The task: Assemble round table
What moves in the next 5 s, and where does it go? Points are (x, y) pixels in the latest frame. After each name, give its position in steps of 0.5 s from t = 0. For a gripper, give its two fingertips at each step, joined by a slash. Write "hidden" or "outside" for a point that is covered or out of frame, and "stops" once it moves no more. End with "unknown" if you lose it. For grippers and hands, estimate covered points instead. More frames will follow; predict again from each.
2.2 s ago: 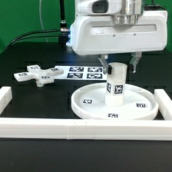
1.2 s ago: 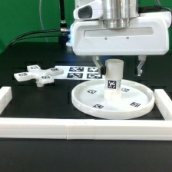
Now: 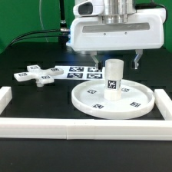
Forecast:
gripper: (103, 69)/(131, 69) (106, 69)/(124, 69) (106, 69)/(124, 69) (108, 68)/(121, 70) (111, 68)/(119, 70) (116, 67)/(115, 71) (117, 64)/(121, 70) (114, 61)/(123, 65) (100, 59)/(124, 57) (95, 59)/(123, 56) (74, 56)/(103, 52)

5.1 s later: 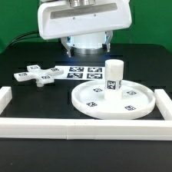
gripper: (75, 56)/(103, 52) (66, 57)/(93, 53) (57, 57)/(85, 54) (26, 57)/(52, 55) (24, 57)/(50, 56) (19, 61)/(44, 61) (20, 67)/(43, 68) (22, 70)/(46, 71) (23, 70)/(46, 72) (26, 72)/(49, 73) (26, 73)/(49, 74)

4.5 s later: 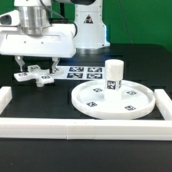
gripper: (26, 72)/(49, 73) (26, 73)/(49, 74) (27, 73)/(50, 74) (28, 71)/(51, 72) (31, 65)/(55, 64) (35, 66)/(59, 65) (32, 67)/(56, 67) (26, 68)/(50, 69) (27, 70)/(51, 70) (28, 72)/(52, 73) (29, 74)/(53, 74)

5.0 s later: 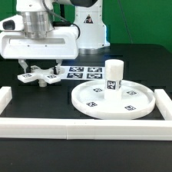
white cross-shaped table base: (42, 75) (42, 74) (41, 73) (68, 53) (76, 50) (100, 43) (114, 44) (111, 50) (111, 51) (113, 56) (113, 57)
gripper: (29, 74)/(53, 74) (31, 75)/(51, 75) (32, 74)/(48, 74) (56, 53)/(73, 52) (67, 49)/(85, 48) (91, 43)/(111, 41) (105, 44)/(125, 44) (102, 50)/(122, 49) (102, 51)/(122, 50) (105, 56)/(124, 55) (102, 57)/(123, 57)

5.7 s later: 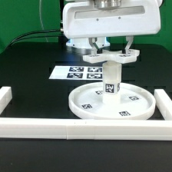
white round tabletop: (112, 102) (112, 104) (114, 104) stops
white cylindrical table leg: (112, 80) (112, 81) (114, 82) stops
white cross-shaped table base: (111, 57) (112, 58) (114, 58) (115, 60) (114, 61) (115, 61) stops
gripper: (102, 57)/(122, 57) (106, 58)/(121, 58) (111, 58)/(117, 59) (116, 58)/(115, 60) (117, 52)/(117, 55) (117, 47)/(120, 48) (109, 50)/(132, 48) (106, 51)/(135, 47) (106, 48)/(138, 43) (104, 55)/(132, 50) (101, 60)/(127, 55)

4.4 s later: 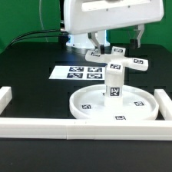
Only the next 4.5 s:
gripper: (104, 54)/(132, 48) (102, 60)/(128, 54) (101, 62)/(126, 56) (101, 64)/(126, 58) (104, 63)/(122, 59) (104, 63)/(125, 61) (108, 62)/(127, 62) (112, 61)/(126, 63) (114, 62)/(119, 63) (119, 61)/(112, 63)

